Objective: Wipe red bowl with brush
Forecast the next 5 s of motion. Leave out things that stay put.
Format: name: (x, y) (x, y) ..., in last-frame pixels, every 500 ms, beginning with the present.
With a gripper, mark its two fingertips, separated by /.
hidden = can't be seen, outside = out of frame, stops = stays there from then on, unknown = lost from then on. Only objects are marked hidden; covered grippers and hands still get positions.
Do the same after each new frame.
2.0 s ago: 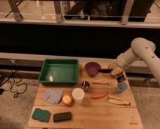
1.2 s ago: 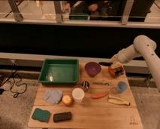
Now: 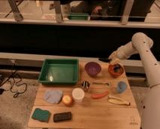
black-handled brush: (111, 63) (109, 63) (108, 61) (110, 63) (111, 64) (112, 64) (112, 64) (111, 63) stops

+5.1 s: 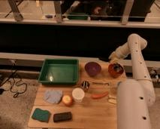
black-handled brush: (111, 63) (109, 64) (108, 64) (112, 64) (113, 64) (113, 64) (113, 64) (113, 64) (111, 64) (106, 64) (106, 64)
robot's right gripper: (110, 60)/(110, 60) (107, 62)/(107, 61) (107, 62)/(107, 61) (111, 62)/(111, 61) (112, 62)/(112, 61) (112, 62)/(112, 61) (112, 62)/(112, 61) (112, 62)/(112, 61) (111, 62)/(111, 61) (105, 62)/(105, 61) (104, 62)/(104, 61)

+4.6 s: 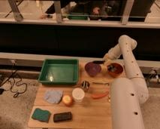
black-handled brush: (105, 64) (106, 64) (108, 64) (109, 63) (111, 63) (113, 62) (114, 62) (115, 62) (116, 63) (118, 65) (120, 67)
robot's right gripper: (103, 62)/(103, 61) (105, 62)/(105, 61) (109, 61)/(109, 60) (105, 60)/(105, 60) (108, 58)/(108, 58) (111, 59)/(111, 58) (113, 58)/(113, 57) (114, 59)/(114, 58) (115, 59)/(115, 59) (116, 62)/(116, 61) (120, 64)/(120, 63)

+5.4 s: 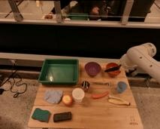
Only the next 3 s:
black-handled brush: (120, 69) (122, 73) (124, 76) (124, 79) (124, 80) (124, 87) (124, 91)
robot's right gripper: (120, 66)/(119, 65) (120, 66)/(119, 65) (123, 71)/(123, 70) (122, 74)/(122, 73) (122, 75)/(122, 74) (124, 82)/(124, 81) (123, 86)/(122, 85)

